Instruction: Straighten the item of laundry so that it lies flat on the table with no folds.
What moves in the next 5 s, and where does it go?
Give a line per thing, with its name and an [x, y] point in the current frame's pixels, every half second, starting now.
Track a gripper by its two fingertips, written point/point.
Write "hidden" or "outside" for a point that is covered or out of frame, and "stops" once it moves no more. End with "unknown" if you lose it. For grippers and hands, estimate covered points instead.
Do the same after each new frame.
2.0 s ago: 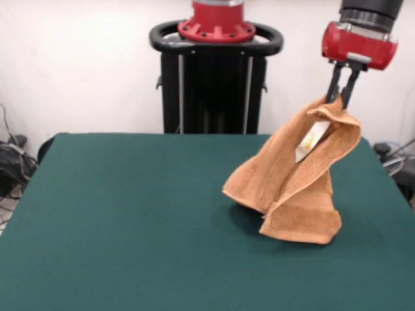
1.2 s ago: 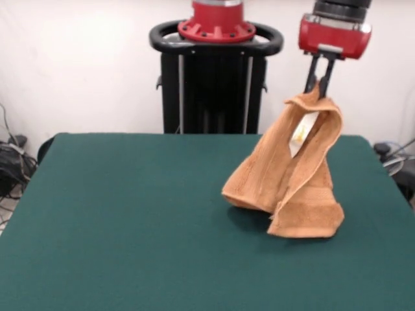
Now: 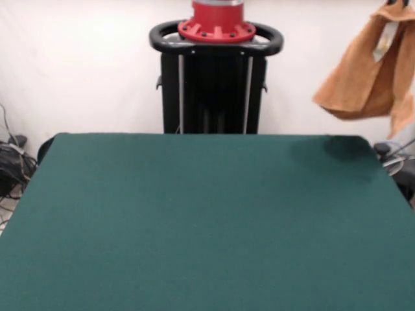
orange towel: [374, 73] [354, 117] [326, 166] [317, 177] [311, 177] [307, 177] stops
gripper: [403, 1]/[403, 1] [355, 61]/[355, 61] [300, 145]/[300, 145] [269, 163]/[269, 163] [252, 165]/[252, 165] [248, 164]/[248, 164] [246, 164]/[246, 164] [246, 164]/[246, 164] [247, 164]/[244, 164] [252, 166]/[232, 161] [277, 163]/[256, 157]

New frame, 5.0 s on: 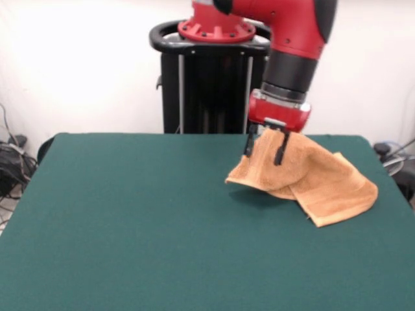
gripper: [270, 161]/[250, 155] [303, 195]/[281, 189] [307, 221]/[286, 215] [312, 224]/[290, 218] [315, 222]/[294, 216] [316, 226]/[295, 220] [323, 226]/[302, 220] [333, 225]/[312, 220] [334, 224]/[313, 219] [348, 219]/[326, 214] [345, 219]/[335, 217]

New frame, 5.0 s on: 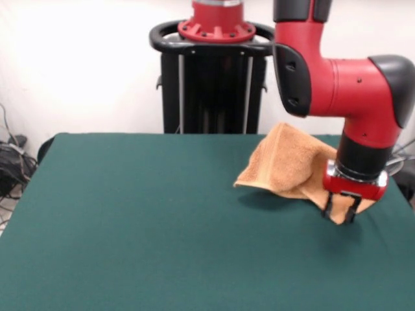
orange towel: [311, 174] [311, 174] [298, 174] [294, 177] [287, 180] [271, 188] [244, 185] [237, 184] [227, 190] [213, 194] [193, 199]
gripper: [344, 219]/[338, 218] [346, 218]/[346, 218] [316, 225]/[316, 225] [308, 228]/[308, 228] [306, 228]/[306, 228] [229, 231]/[229, 231] [179, 213]/[179, 213] [175, 206]/[175, 206] [161, 231]/[161, 231] [140, 232]/[140, 232] [105, 220]/[105, 220]

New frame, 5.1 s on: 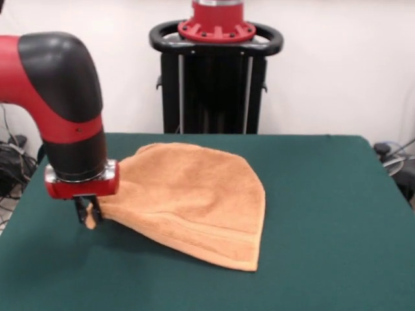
orange towel: [188, 200] [169, 210] [154, 220] [144, 226] [137, 230] [129, 234] stops
gripper: [104, 220]/[104, 220] [75, 230]/[75, 230] [51, 258]/[51, 258] [41, 274]/[41, 274] [32, 273]/[32, 273] [27, 261]/outside [35, 232]/[5, 237] [82, 205]/[54, 211] [142, 214]/[118, 218] [162, 208]/[141, 212] [177, 209]/[158, 213]

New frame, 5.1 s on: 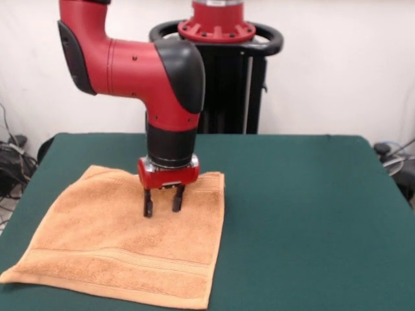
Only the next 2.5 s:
orange towel: [130, 234] [135, 233] [146, 231] [180, 223] [214, 216] [220, 214]
gripper: [177, 209]/[158, 213] [179, 209]/[159, 211] [193, 207]/[174, 209] [227, 201]/[208, 202] [260, 196]/[241, 197] [280, 164]/[261, 165]

